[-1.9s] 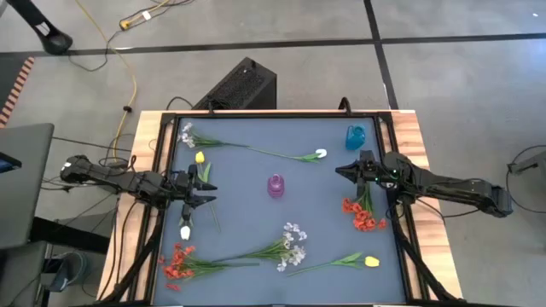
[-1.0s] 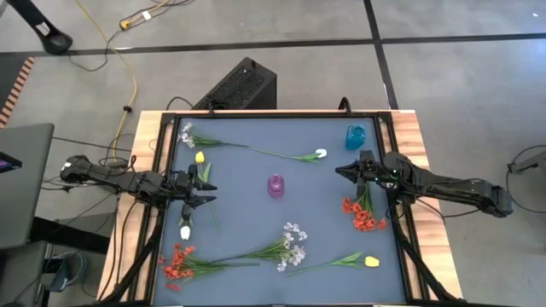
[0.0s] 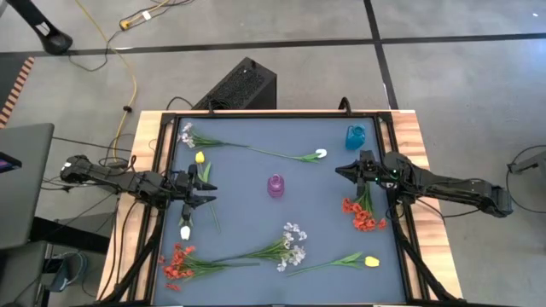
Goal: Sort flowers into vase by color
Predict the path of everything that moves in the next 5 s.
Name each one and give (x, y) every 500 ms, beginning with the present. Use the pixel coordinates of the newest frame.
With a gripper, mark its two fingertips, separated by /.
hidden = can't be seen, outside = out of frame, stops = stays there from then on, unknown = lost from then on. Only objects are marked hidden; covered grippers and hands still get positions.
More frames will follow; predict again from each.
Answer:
red flower bunch: (363, 209) (363, 209) (363, 209) (363, 209) (363, 209) (364, 209) (364, 209) (365, 210) (362, 211) (337, 211) (305, 171)
robot's left gripper: (217, 190)/(216, 198) (217, 190)/(216, 198) (216, 177)/(217, 182) (217, 167)/(219, 172) (217, 158)/(221, 166) (214, 154)/(219, 161) stops
robot's right gripper: (336, 170)/(336, 169) (336, 170)/(336, 169) (336, 167)/(336, 165) (338, 162)/(338, 160) (339, 177)/(339, 175) (366, 188)/(364, 187) (371, 189)/(362, 183) (371, 187)/(363, 182) (370, 193)/(363, 190) (347, 195)/(346, 194) (303, 165)/(303, 164)

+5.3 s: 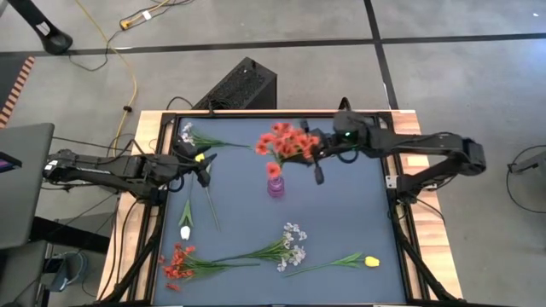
red flower bunch: (286, 147) (276, 150) (268, 156) (268, 164) (269, 171) (267, 176) stops
robot's left gripper: (211, 147)/(217, 154) (212, 148)/(217, 154) (212, 148)/(217, 155) (213, 150)/(218, 156) (213, 151)/(218, 157) (218, 163)/(221, 171) (220, 212)/(218, 220) (221, 253)/(219, 262) (223, 267)/(221, 276) (225, 262)/(224, 271) (221, 275)/(221, 275)
robot's right gripper: (280, 160)/(280, 159) (272, 160)/(271, 159) (271, 165)/(270, 164) (270, 172)/(269, 169) (286, 175)/(285, 162) (312, 187)/(312, 174) (322, 215)/(323, 201) (315, 234)/(313, 218) (311, 249)/(314, 233) (302, 259)/(305, 243) (291, 259)/(293, 243)

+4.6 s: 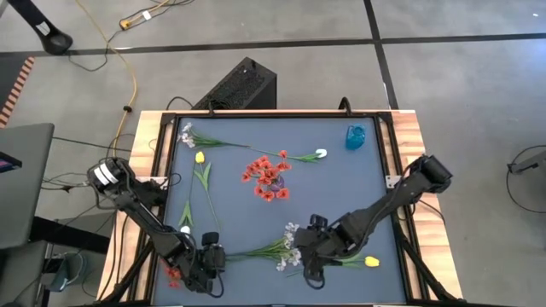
red flower bunch: (195, 265) (196, 262) (197, 262) (197, 262) (197, 263) (198, 262) (200, 261) (192, 272) (184, 284) (157, 224) (154, 164)
robot's left gripper: (223, 263)/(223, 271) (222, 271)/(222, 271) (222, 255)/(222, 255) (227, 258)/(227, 258) (234, 256)/(234, 256) (234, 256)/(234, 256) (234, 255)/(234, 255) (236, 255)/(235, 259) (237, 225)/(235, 236) (227, 205)/(222, 215) (217, 189)/(213, 201)
robot's right gripper: (299, 260)/(302, 244) (284, 259)/(285, 243) (275, 274)/(267, 253) (261, 260)/(259, 241) (263, 262)/(264, 245) (262, 259)/(263, 242) (263, 252)/(263, 248) (266, 262)/(266, 260) (270, 262)/(270, 261) (240, 236)/(240, 234) (235, 202)/(236, 201)

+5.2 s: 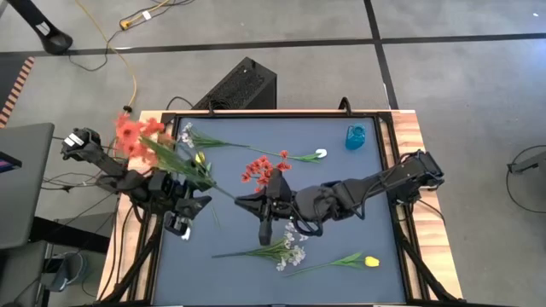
red flower bunch: (162, 153) (166, 158) (170, 162) (181, 162) (200, 165) (210, 164) (208, 163) (240, 142) (329, 96) (333, 101) (310, 116)
robot's left gripper: (215, 185)/(212, 197) (216, 178)/(213, 189) (221, 187)/(221, 187) (224, 194)/(224, 194) (241, 200)/(241, 200) (246, 202)/(246, 202) (246, 196)/(246, 197) (239, 178)/(240, 188) (232, 151)/(236, 161) (234, 143)/(240, 151) (215, 139)/(219, 147)
robot's right gripper: (237, 199)/(237, 198) (239, 200)/(240, 199) (238, 208)/(240, 200) (240, 224)/(240, 209) (239, 220)/(239, 206) (239, 215)/(238, 203) (238, 206)/(238, 204) (261, 184)/(261, 182) (312, 143)/(312, 142) (305, 138)/(306, 137) (286, 153)/(286, 152)

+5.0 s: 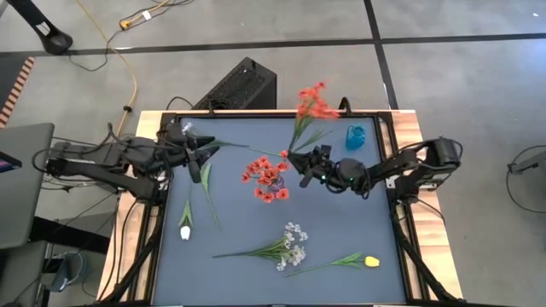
red flower bunch: (310, 116) (306, 123) (305, 124) (294, 134) (299, 139) (290, 148) stops
robot's left gripper: (215, 139)/(219, 147) (214, 142)/(218, 150) (214, 142)/(218, 150) (218, 146)/(222, 153) (218, 146)/(222, 154) (219, 147)/(222, 154) (220, 149)/(223, 158) (220, 149)/(223, 158) (220, 154)/(223, 164) (220, 156)/(223, 166) (221, 161)/(222, 171)
robot's right gripper: (286, 153)/(286, 152) (285, 157)/(285, 157) (285, 157)/(285, 157) (280, 163)/(280, 162) (279, 167)/(281, 164) (275, 177)/(279, 168) (283, 186)/(286, 174) (307, 201)/(307, 189) (335, 236)/(334, 221) (332, 272)/(329, 257) (340, 275)/(338, 262)

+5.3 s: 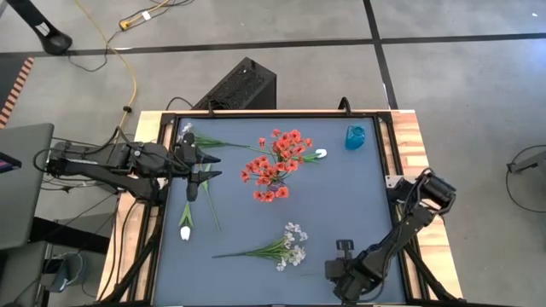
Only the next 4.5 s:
yellow tulip: (350, 269) (342, 233) (332, 199) (321, 187) (312, 192) (306, 206) (293, 212) (289, 213) (295, 213) (305, 217)
white flower bunch: (275, 250) (273, 241) (272, 235) stops
robot's left gripper: (221, 161)/(222, 172) (218, 186)/(218, 194) (227, 212)/(226, 221) (247, 222)/(246, 231) (261, 227)/(262, 234) (261, 233)/(260, 240) (264, 238)/(264, 245) (265, 241)/(265, 242) (267, 235)/(267, 235) (272, 235)/(272, 235)
robot's right gripper: (343, 272)/(343, 270) (326, 225)/(326, 225) (323, 211)/(323, 211) (296, 193)/(296, 193) (300, 198)/(300, 198) (293, 215)/(293, 215) (279, 221)/(279, 221) (277, 222)/(276, 221) (278, 237)/(277, 231) (310, 243)/(311, 231)

